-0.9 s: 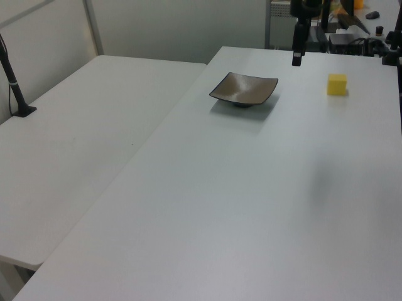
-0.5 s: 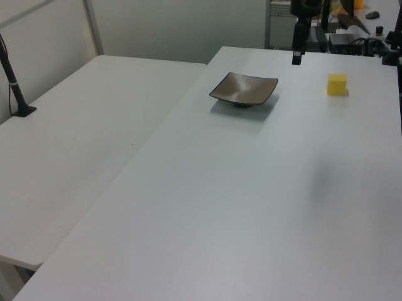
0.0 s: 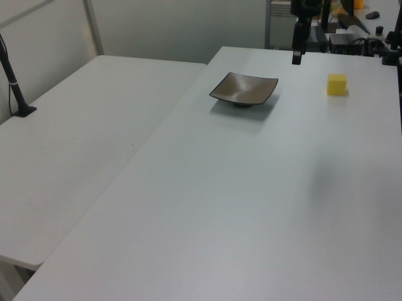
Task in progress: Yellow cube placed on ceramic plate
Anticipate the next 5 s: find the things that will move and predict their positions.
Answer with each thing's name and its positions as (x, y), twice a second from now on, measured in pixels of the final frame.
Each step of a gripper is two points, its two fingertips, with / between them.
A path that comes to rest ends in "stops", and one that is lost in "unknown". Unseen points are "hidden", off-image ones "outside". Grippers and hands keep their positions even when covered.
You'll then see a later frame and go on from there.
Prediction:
gripper: (301, 55)/(297, 64) (307, 41)/(301, 50) (311, 35)/(304, 44) (326, 21)/(322, 30) (332, 27)/(329, 37) (334, 42)/(332, 51) (334, 55)/(331, 65) (337, 65)/(336, 76) (338, 74)/(337, 86) (338, 80)/(337, 93) (337, 84)/(337, 93)

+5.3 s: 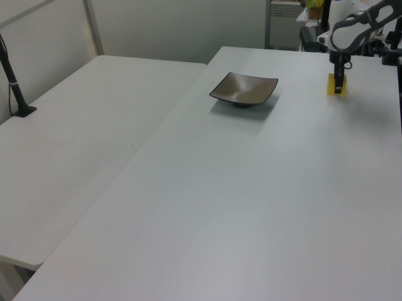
yellow cube: (337, 84) (338, 64) (327, 37) (306, 39) (276, 50) (252, 66) (242, 82) (244, 86) (243, 88) stops
gripper: (337, 84)/(337, 92) (339, 66)/(339, 74) (328, 39)/(329, 45) (307, 43)/(307, 48) (277, 53)/(274, 58) (252, 69)/(248, 75) (243, 84)/(239, 91) (246, 87)/(241, 94) (247, 87)/(241, 96) (248, 72)/(240, 83) (283, 38)/(277, 47)

